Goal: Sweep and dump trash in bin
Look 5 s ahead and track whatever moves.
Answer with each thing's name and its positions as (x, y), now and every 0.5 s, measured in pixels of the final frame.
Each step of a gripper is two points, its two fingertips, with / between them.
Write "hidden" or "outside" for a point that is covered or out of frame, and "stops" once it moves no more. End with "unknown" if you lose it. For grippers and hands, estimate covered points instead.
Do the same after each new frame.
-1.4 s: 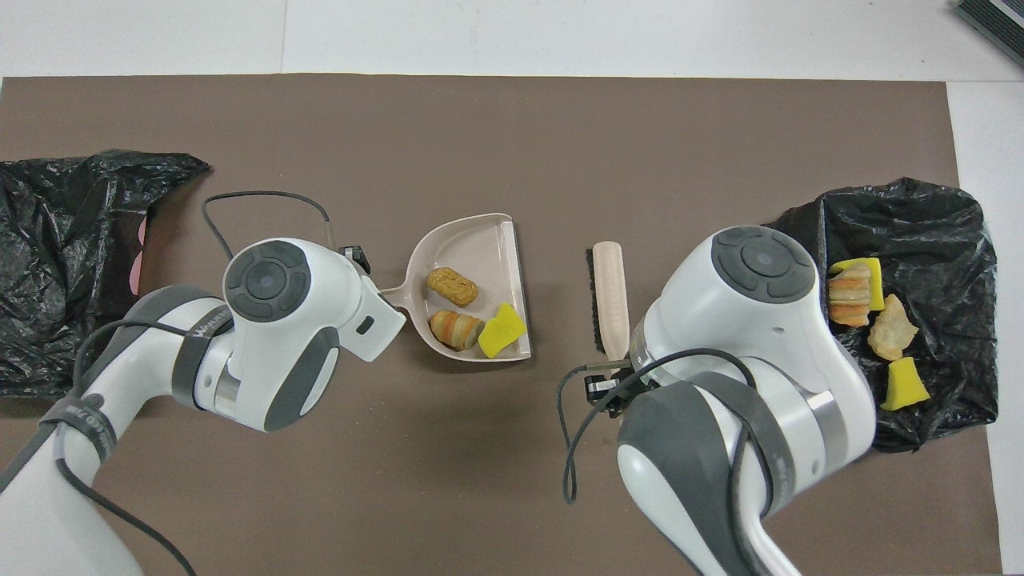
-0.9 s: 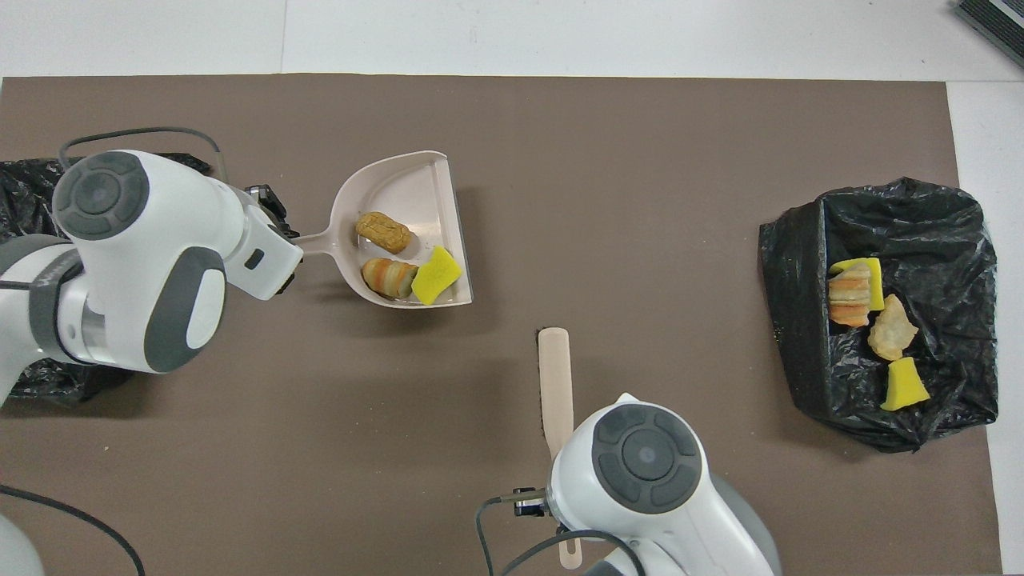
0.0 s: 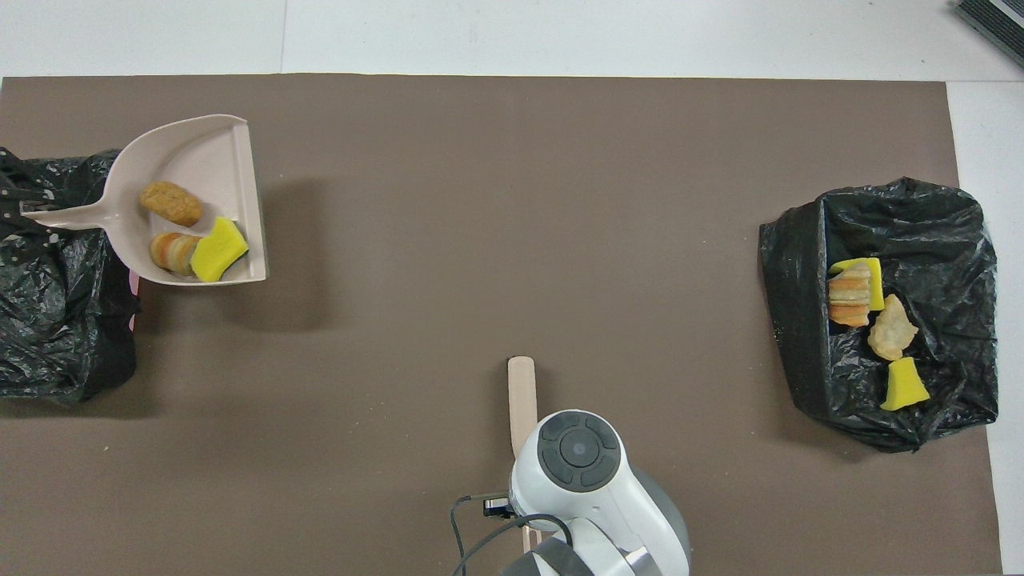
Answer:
beige dustpan: (176, 203) (38, 228) (7, 257) hidden hidden hidden (50, 239) (156, 220) (303, 209) (440, 209) (504, 217)
brown nugget: (171, 202) (25, 231) hidden hidden (14, 256) (5, 256) hidden (8, 253) hidden (10, 253) (10, 253)
striped bread roll: (176, 251) (27, 282) hidden hidden (0, 297) (0, 299) hidden (0, 296) hidden (0, 296) (0, 296)
yellow sponge piece: (219, 250) (67, 278) (15, 298) (15, 312) (18, 323) (16, 325) (16, 325) (16, 325) hidden (16, 325) (16, 325)
robot's left gripper: (60, 230)/(57, 207) outside outside outside outside outside outside (40, 261)/(31, 238) (227, 273)/(211, 256) (404, 297)/(385, 288) (490, 293)/(470, 288)
robot's right gripper: (538, 510)/(521, 511) (544, 507)/(508, 510) (576, 431)/(513, 434) (630, 349)/(565, 345) (714, 298)/(644, 292) (893, 290)/(809, 278) (996, 305)/(901, 300) (991, 287)/(898, 284) (1002, 287)/(907, 285) (1010, 303)/(915, 302) (1015, 306)/(920, 309)

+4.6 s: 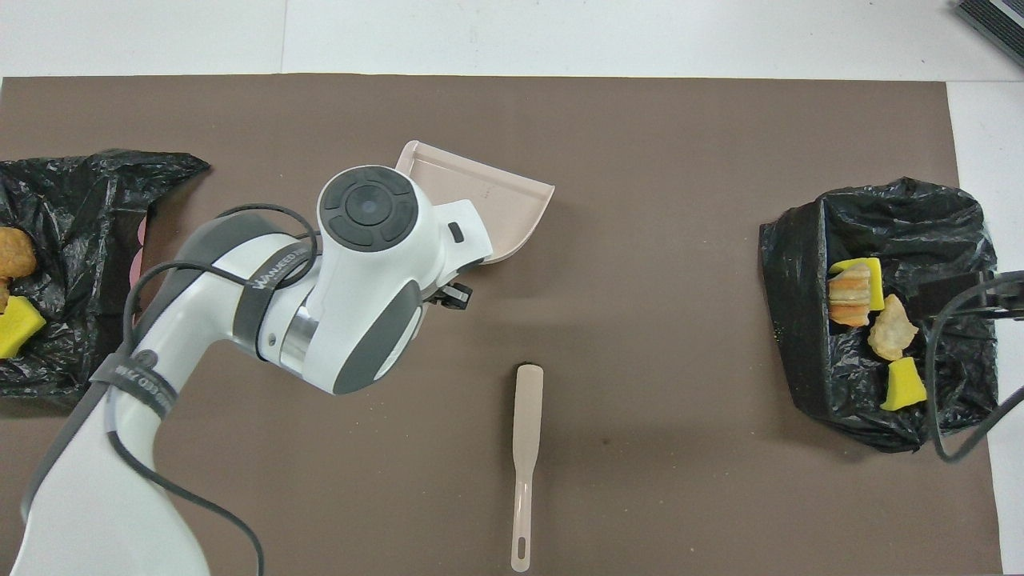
beige dustpan: (474, 210) (514, 219) stops
robot's left gripper: (435, 294)/(415, 286) (508, 297)/(488, 294) (535, 287)/(515, 288) (541, 281)/(492, 285) (442, 221)/(379, 226) (323, 197)/(257, 192) (196, 189)/(126, 180) (151, 213)/(73, 203) (129, 251)/(47, 240) (124, 267)/(42, 256) (98, 270)/(9, 258)

